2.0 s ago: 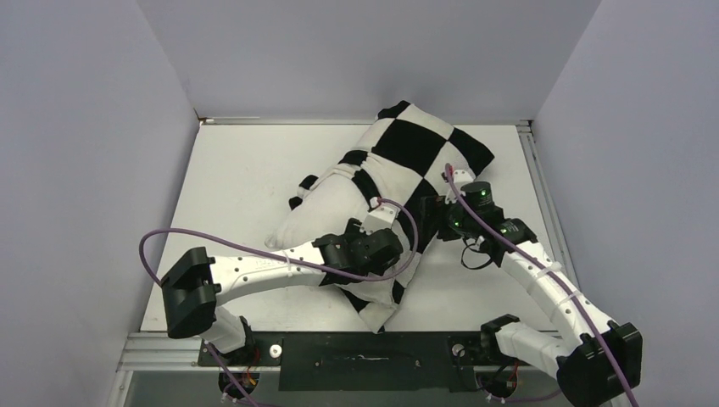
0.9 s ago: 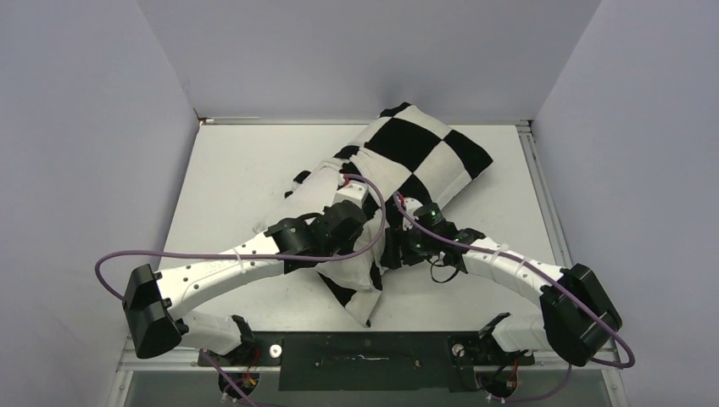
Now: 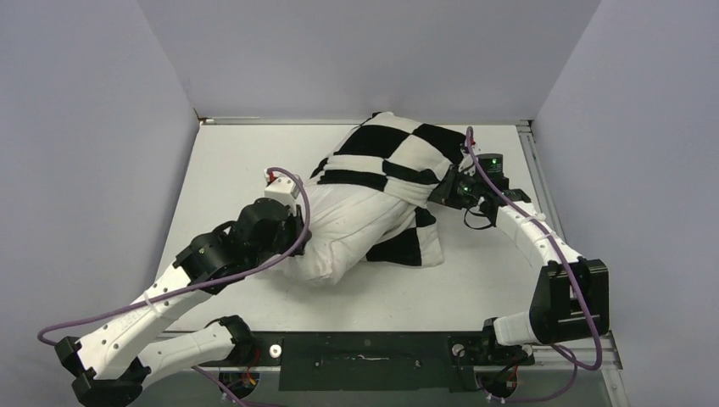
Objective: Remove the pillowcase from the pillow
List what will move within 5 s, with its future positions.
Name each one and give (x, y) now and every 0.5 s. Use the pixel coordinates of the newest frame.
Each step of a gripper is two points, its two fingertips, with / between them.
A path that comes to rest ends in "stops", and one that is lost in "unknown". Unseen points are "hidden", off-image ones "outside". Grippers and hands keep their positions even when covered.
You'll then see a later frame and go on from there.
white pillow: (364, 203) (364, 222) (364, 223) (364, 223) (374, 229) (372, 235) (366, 244) (354, 239) (350, 235) stops
black and white checkered pillowcase: (399, 177) (399, 180) (398, 181) (401, 187) (408, 182) (411, 190) (425, 216) (426, 219) (419, 218) (419, 216) (414, 215)
robot's left gripper: (306, 233)/(308, 233) (320, 261)/(341, 268) (287, 205)/(316, 205) (308, 223)/(321, 221) (329, 233)/(331, 233) (319, 235)/(320, 235) (306, 228)/(308, 228) (282, 217)/(283, 217) (273, 194)/(297, 197) (326, 225)/(358, 248) (337, 243)/(366, 265)
robot's right gripper: (429, 197)/(431, 197) (434, 219)/(444, 222) (416, 189)/(447, 187) (351, 172)/(381, 158) (317, 189)/(342, 168) (344, 184)/(346, 182) (426, 142)/(429, 142) (416, 153)/(419, 153) (395, 141)/(415, 141) (415, 164)/(448, 163) (415, 230)/(443, 226)

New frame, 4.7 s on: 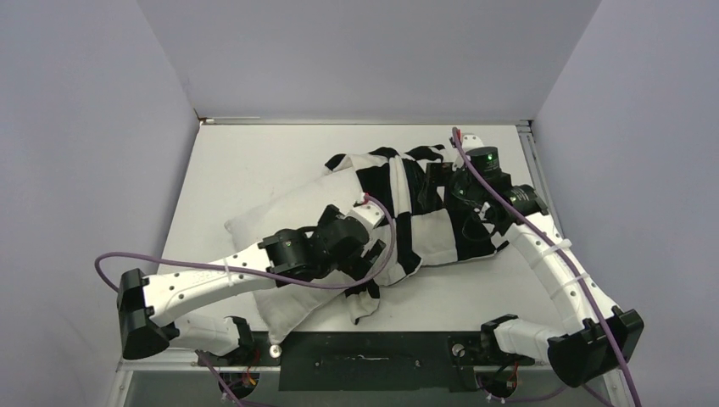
white pillow: (346, 234) (343, 234) (339, 233) (330, 229) (313, 227) (302, 227) (299, 227) (299, 227) (305, 227) (316, 230) (321, 243)
black and white checkered pillowcase: (419, 216) (409, 214) (401, 212) (388, 206) (373, 197) (364, 198) (362, 202) (365, 202) (372, 194) (382, 187) (388, 196)
robot's left gripper: (335, 236)/(365, 259) (337, 245)/(362, 261) (349, 247)/(351, 248) (342, 240)/(343, 240) (309, 226)/(310, 227) (299, 229)/(300, 229) (295, 230)/(297, 231) (292, 230)/(294, 230) (292, 225)/(294, 225) (308, 227)/(309, 227) (326, 250)/(341, 263)
robot's right gripper: (419, 198)/(450, 196) (412, 251)/(438, 246) (410, 254)/(439, 254) (413, 243)/(418, 243) (431, 204)/(433, 205) (436, 198)/(445, 199) (362, 228)/(394, 216) (354, 257)/(361, 253) (391, 221)/(394, 220) (428, 207)/(431, 207) (433, 209)/(458, 209)

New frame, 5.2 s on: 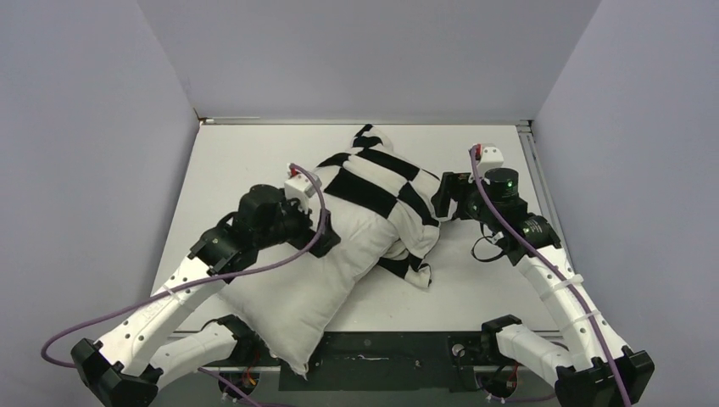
white pillow: (324, 250) (324, 250) (334, 260) (337, 268) (339, 272) (348, 269) (336, 259) (320, 250) stops
black and white checkered pillowcase: (391, 200) (391, 200) (403, 202) (408, 212) (410, 219) (430, 229) (426, 224) (402, 205) (399, 205) (393, 204) (386, 195)
robot's left gripper: (313, 223)/(339, 238) (287, 200)/(313, 198) (325, 211)/(326, 212) (331, 219)/(333, 219) (326, 225)/(327, 225) (323, 226)/(324, 226) (303, 209)/(304, 209) (293, 192)/(316, 197) (341, 211)/(373, 232) (345, 228)/(371, 246) (349, 234)/(350, 235)
robot's right gripper: (433, 199)/(465, 196) (415, 185)/(447, 180) (372, 168)/(401, 157) (327, 186)/(352, 169) (348, 186)/(350, 184) (393, 166)/(396, 165) (398, 162)/(404, 162) (398, 165)/(421, 165) (411, 198)/(440, 194) (393, 248)/(421, 240) (396, 250)/(409, 246)

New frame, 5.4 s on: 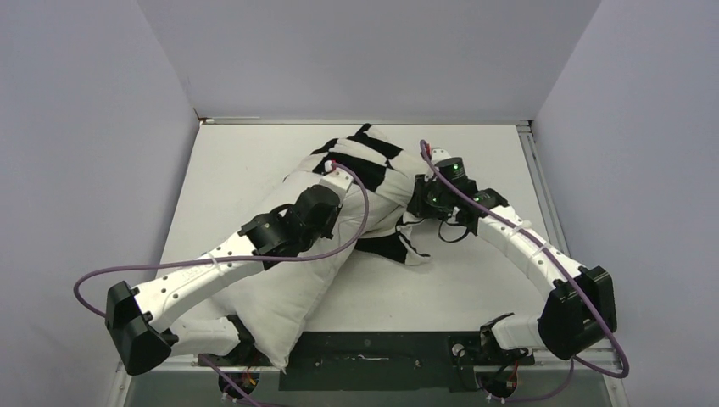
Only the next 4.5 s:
white pillow: (316, 244) (323, 246) (330, 251) (330, 253) (322, 244) (275, 237) (253, 236) (266, 237) stops
black and white checkered pillowcase: (381, 188) (399, 189) (411, 192) (428, 191) (451, 184) (457, 174) (432, 185) (402, 218) (395, 235) (395, 235)
robot's left gripper: (326, 212)/(328, 213) (326, 213)/(328, 214) (327, 221)/(329, 222) (329, 241)/(331, 242) (306, 229)/(308, 230) (264, 183)/(266, 183) (266, 193)/(268, 193) (270, 196)/(287, 192) (219, 209)/(256, 201) (162, 244)/(201, 229)
robot's right gripper: (411, 208)/(414, 207) (436, 201)/(439, 201) (450, 202)/(454, 203) (474, 202)/(478, 203) (506, 176)/(510, 179) (512, 126)/(515, 129) (400, 188)/(404, 188) (347, 293)/(366, 277) (379, 225)/(412, 214) (499, 184)/(537, 201)

